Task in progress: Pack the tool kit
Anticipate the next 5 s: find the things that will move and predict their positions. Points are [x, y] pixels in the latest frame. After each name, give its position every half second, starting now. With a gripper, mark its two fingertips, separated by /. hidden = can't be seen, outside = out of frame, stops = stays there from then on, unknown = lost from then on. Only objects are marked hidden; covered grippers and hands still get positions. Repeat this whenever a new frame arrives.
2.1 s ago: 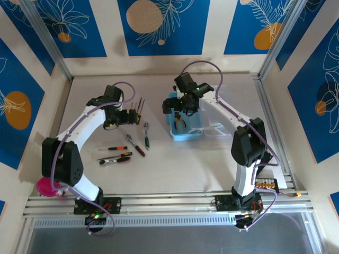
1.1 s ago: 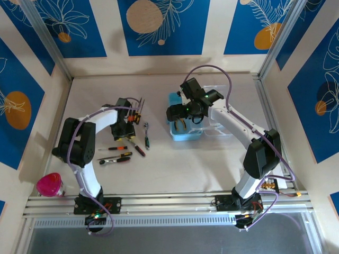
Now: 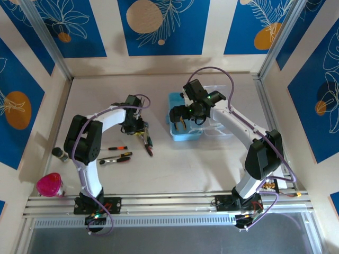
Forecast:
red and black ratchet: [147, 144] [144, 143] [142, 144] [141, 144] [140, 144] [140, 141] [141, 136] [141, 132] [153, 123] [164, 114] [169, 111]
robot's left gripper: [139, 133]/[142, 133] [140, 130]/[142, 129] [139, 130]/[141, 130] [136, 132]/[142, 132] [133, 135]/[142, 135] [139, 138]/[142, 138] [141, 136]/[143, 136] [142, 125]/[143, 125] [157, 109]/[158, 109] [163, 106]/[164, 105] [162, 105]/[166, 104]
robot's right gripper: [175, 118]/[193, 116] [175, 118]/[193, 116] [176, 120]/[194, 117] [176, 120]/[194, 117] [181, 118]/[199, 116] [187, 115]/[205, 113] [191, 115]/[210, 114] [190, 115]/[208, 114] [168, 118]/[182, 114] [159, 120]/[169, 119] [163, 118]/[164, 118]

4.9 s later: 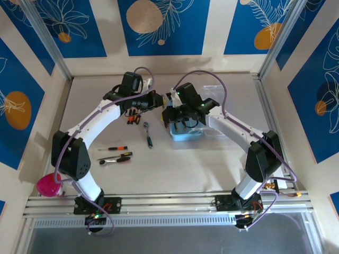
red and black ratchet: [165, 112] [185, 106] [198, 108] [200, 108] [202, 111] [205, 112] stops
orange and black screwdriver: [130, 114] [130, 114] [130, 114] [130, 114] [130, 114] [130, 114] [130, 114] [128, 114] [126, 115] [135, 96] [159, 98]
robot's left gripper: [164, 104]/[165, 104] [137, 106]/[153, 102] [124, 120]/[141, 117] [124, 120]/[141, 117] [123, 120]/[141, 118] [120, 120]/[138, 119] [121, 118]/[129, 118] [125, 119]/[129, 118] [126, 119]/[126, 119] [135, 103]/[135, 103] [165, 106]/[165, 106]
robot's right gripper: [163, 118]/[163, 118] [182, 113]/[184, 113] [198, 115]/[200, 115] [201, 112]/[203, 111] [199, 109]/[204, 107] [184, 107]/[203, 103] [183, 113]/[201, 110] [182, 113]/[201, 110] [182, 113]/[201, 110] [178, 103]/[194, 104] [172, 90]/[182, 93]

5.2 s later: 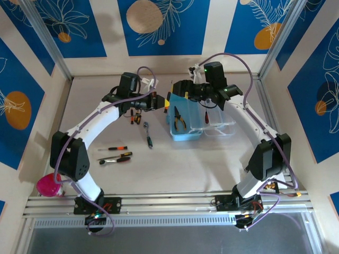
orange and black screwdriver: [168, 98] [172, 100] [188, 99] [200, 101] [210, 106] [215, 108] [213, 109] stops
robot's left gripper: [168, 105]/[168, 105] [171, 106]/[172, 106] [165, 107]/[173, 105] [121, 107]/[138, 104] [116, 112]/[134, 111] [116, 115]/[134, 114] [117, 117]/[135, 115] [128, 116]/[138, 116] [134, 116]/[140, 116] [135, 116]/[139, 116] [130, 116]/[137, 116]
robot's right gripper: [172, 91]/[180, 93] [171, 95]/[174, 96] [176, 96]/[176, 96] [217, 95]/[217, 95] [217, 102]/[217, 102] [216, 103]/[218, 102] [208, 101]/[224, 97] [201, 102]/[220, 99] [200, 105]/[219, 102] stops

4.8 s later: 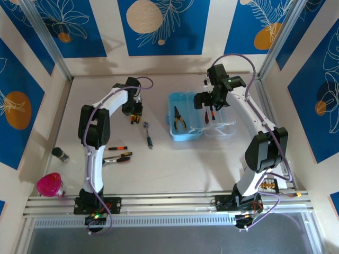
yellow and black screwdriver: [139, 112] [137, 112] [137, 114] [137, 114] [138, 113] [139, 113] [138, 113] [138, 112] [147, 101] [177, 94] [185, 88]
robot's left gripper: [134, 116]/[138, 116] [129, 116]/[136, 116] [129, 117]/[136, 117] [133, 121]/[139, 122] [131, 124]/[137, 124] [131, 126]/[136, 127] [133, 122]/[137, 122] [134, 123]/[136, 124] [138, 118]/[139, 118] [174, 105]/[174, 105] [184, 101]/[184, 101]
robot's right gripper: [199, 106]/[218, 103] [199, 106]/[218, 104] [198, 107]/[217, 104] [198, 107]/[217, 105] [198, 107]/[217, 105] [198, 107]/[217, 105] [198, 107]/[217, 105] [198, 107]/[217, 105] [196, 103]/[215, 102] [180, 91]/[194, 94] [180, 91]/[187, 94]

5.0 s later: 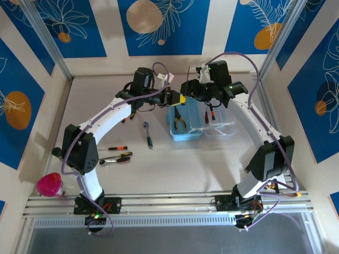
yellow and black screwdriver: [185, 88] [191, 89] [218, 98] [228, 105] [227, 108] stops
green and black ratchet: [148, 135] [148, 135] [148, 135] [148, 135] [148, 135] [148, 135] [147, 135] [146, 135] [144, 135] [156, 121] [172, 110]
robot's left gripper: [184, 101]/[184, 101] [179, 104]/[185, 101] [130, 103]/[148, 103] [119, 112]/[137, 114] [118, 119]/[136, 121] [127, 124]/[145, 125] [137, 130]/[150, 130] [143, 127]/[148, 127] [145, 126]/[147, 126] [155, 113]/[156, 113] [173, 97]/[173, 96]
robot's right gripper: [180, 91]/[187, 94] [188, 92]/[189, 92] [225, 99]/[226, 99] [228, 108]/[228, 108] [227, 109]/[230, 108] [221, 107]/[236, 105] [212, 106]/[233, 104] [211, 107]/[231, 104] [210, 107]/[230, 105] [200, 102]/[219, 101] [175, 108]/[190, 107]

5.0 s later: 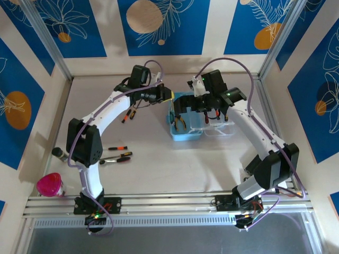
green and black ratchet: [172, 110] [177, 104] [180, 105] [193, 105] [199, 108] [201, 111] stops
orange and black screwdriver: [129, 114] [129, 114] [129, 114] [129, 114] [129, 114] [129, 114] [129, 114] [129, 114] [127, 113] [124, 113] [122, 112]
robot's left gripper: [172, 97]/[173, 97] [178, 92]/[179, 91] [177, 92]/[180, 91] [132, 96]/[148, 91] [123, 111]/[141, 108] [124, 111]/[141, 108] [122, 112]/[139, 110] [117, 120]/[133, 119] [119, 116]/[129, 115] [121, 115]/[129, 115] [122, 115]/[124, 115]
robot's right gripper: [176, 108]/[192, 106] [171, 111]/[180, 110] [175, 109]/[176, 109] [192, 107]/[194, 107] [200, 113]/[202, 112] [198, 112]/[203, 111] [189, 109]/[206, 106] [181, 107]/[200, 102] [181, 110]/[200, 105] stops

